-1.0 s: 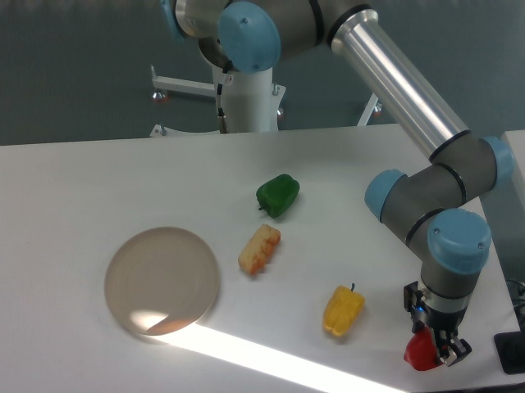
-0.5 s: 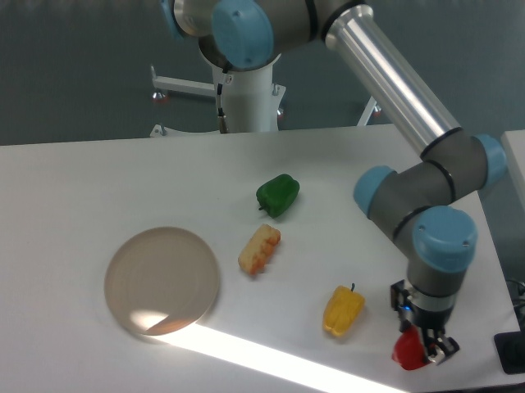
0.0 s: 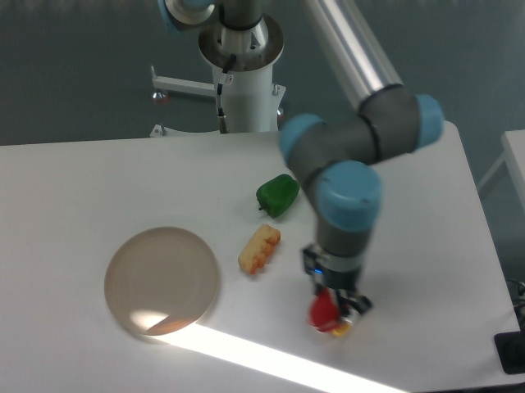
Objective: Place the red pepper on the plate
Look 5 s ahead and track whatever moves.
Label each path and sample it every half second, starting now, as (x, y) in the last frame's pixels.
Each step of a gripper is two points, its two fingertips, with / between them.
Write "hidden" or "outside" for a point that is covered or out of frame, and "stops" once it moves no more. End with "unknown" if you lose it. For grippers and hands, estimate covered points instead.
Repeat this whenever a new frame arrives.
red pepper: (327, 311) (233, 265) (174, 244) (162, 254) (165, 268) (167, 272) stops
gripper: (345, 317)/(327, 297) (239, 267)/(223, 249) (178, 245)/(163, 227) (166, 256)/(150, 239) (173, 272)/(158, 255) (172, 276)/(158, 260) (176, 277)/(161, 261) (176, 278)/(160, 261) (176, 280)/(159, 260) stops

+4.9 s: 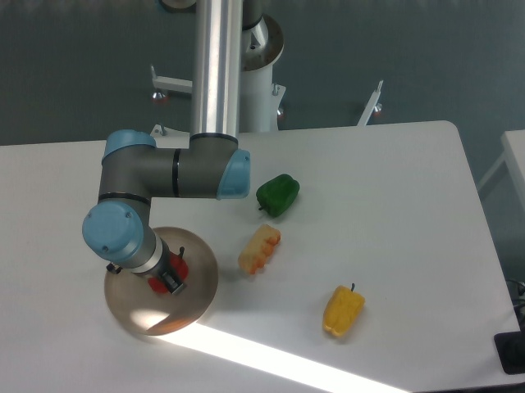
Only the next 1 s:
gripper: (177, 282)/(156, 258) (177, 282)/(154, 256) (185, 271)/(163, 241)

